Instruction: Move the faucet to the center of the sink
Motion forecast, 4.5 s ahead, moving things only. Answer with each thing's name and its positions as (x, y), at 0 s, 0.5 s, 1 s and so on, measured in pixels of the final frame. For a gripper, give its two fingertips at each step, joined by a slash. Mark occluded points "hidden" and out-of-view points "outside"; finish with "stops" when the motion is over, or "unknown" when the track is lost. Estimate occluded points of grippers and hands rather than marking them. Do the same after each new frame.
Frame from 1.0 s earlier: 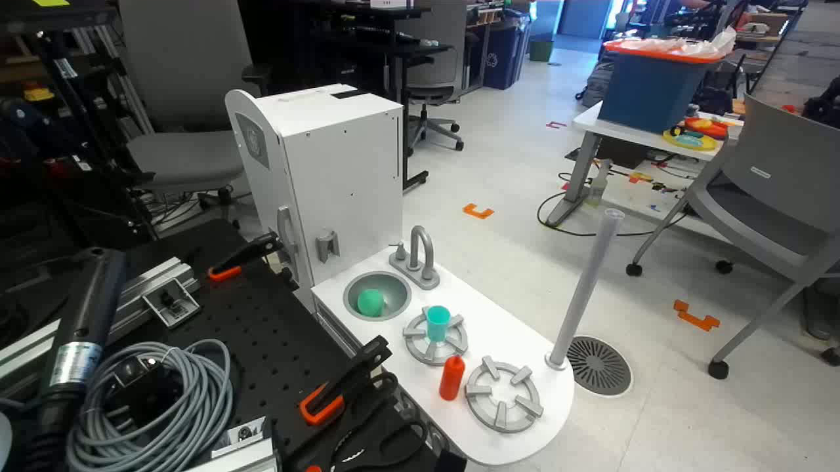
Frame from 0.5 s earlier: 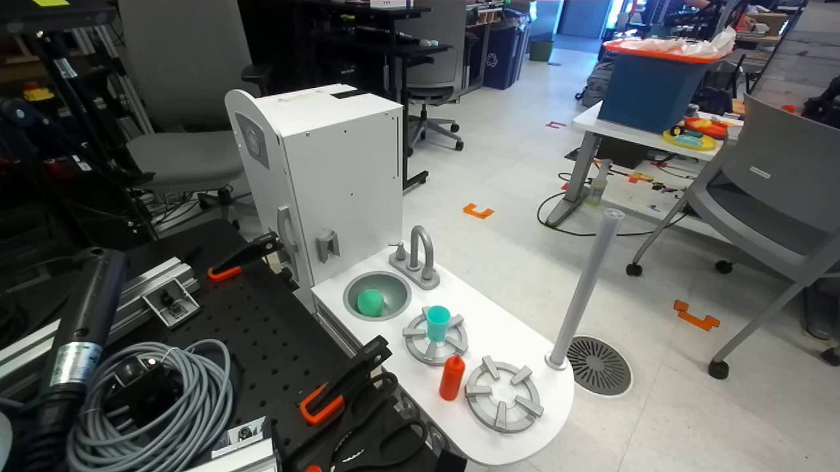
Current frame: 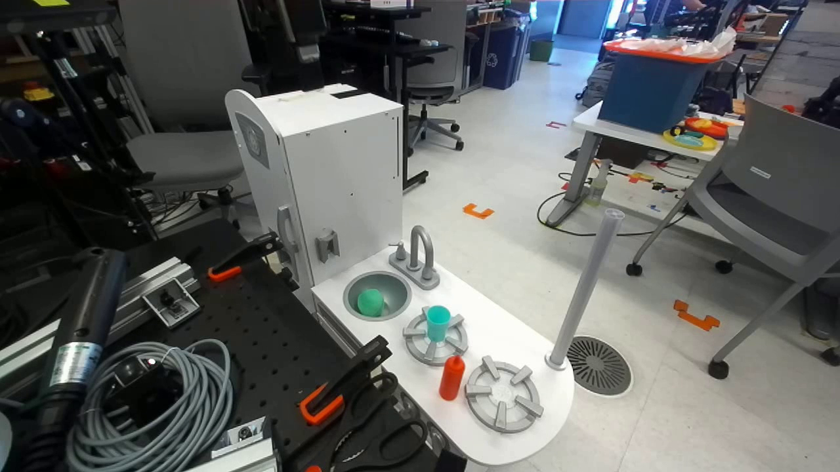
black robot gripper: outside outside outside (431, 221)/(466, 235) (418, 231)/(452, 242) (400, 254)/(437, 260) (395, 257)/(434, 259) (383, 257)/(422, 258) (356, 256)/(395, 263) (329, 255)/(369, 268)

